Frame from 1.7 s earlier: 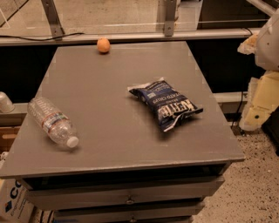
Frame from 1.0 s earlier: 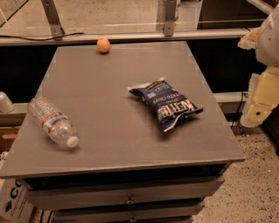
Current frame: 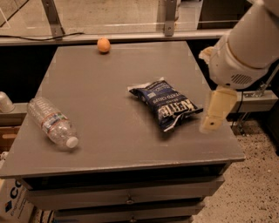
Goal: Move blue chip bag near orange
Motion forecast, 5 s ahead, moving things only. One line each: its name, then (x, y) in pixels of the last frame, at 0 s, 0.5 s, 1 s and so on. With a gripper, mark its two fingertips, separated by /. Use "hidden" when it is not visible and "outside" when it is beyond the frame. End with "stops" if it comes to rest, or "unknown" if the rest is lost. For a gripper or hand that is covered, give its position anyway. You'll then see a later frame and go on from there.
blue chip bag: (165, 103) (165, 103) (164, 102) (164, 101) (163, 100) (167, 95) (168, 92) (162, 82) (162, 77) (162, 68) (162, 57)
robot gripper: (205, 130)/(201, 56) (192, 128)/(193, 63) (185, 126)/(188, 73) (181, 123)/(184, 84) (177, 120)/(180, 96) (180, 111)/(183, 96) (181, 107)/(184, 92) (175, 96)/(178, 82) (174, 90)/(177, 76) (173, 81)/(176, 68) (172, 70)/(174, 57)

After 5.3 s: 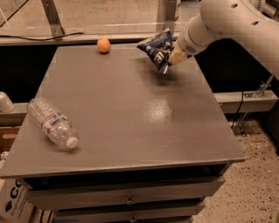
blue chip bag: (160, 50) (151, 46) (144, 45) (140, 43) (137, 43) (135, 44) (133, 46) stops
robot gripper: (170, 62)/(172, 51) (160, 58)/(162, 46) (151, 55)/(153, 45) (146, 52)/(149, 42) (143, 52)/(145, 43) (140, 54)/(142, 45) (137, 56)/(139, 46) (133, 57)/(137, 43) (130, 65)/(136, 37) (131, 68)/(138, 32) (136, 66)/(145, 28)

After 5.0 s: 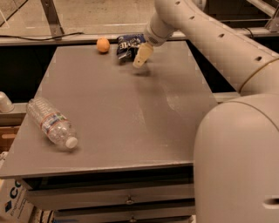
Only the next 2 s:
robot gripper: (136, 66)/(145, 28) (148, 63)/(159, 23) (162, 64)/(173, 19) (176, 63)/(187, 13) (188, 59)/(202, 3)

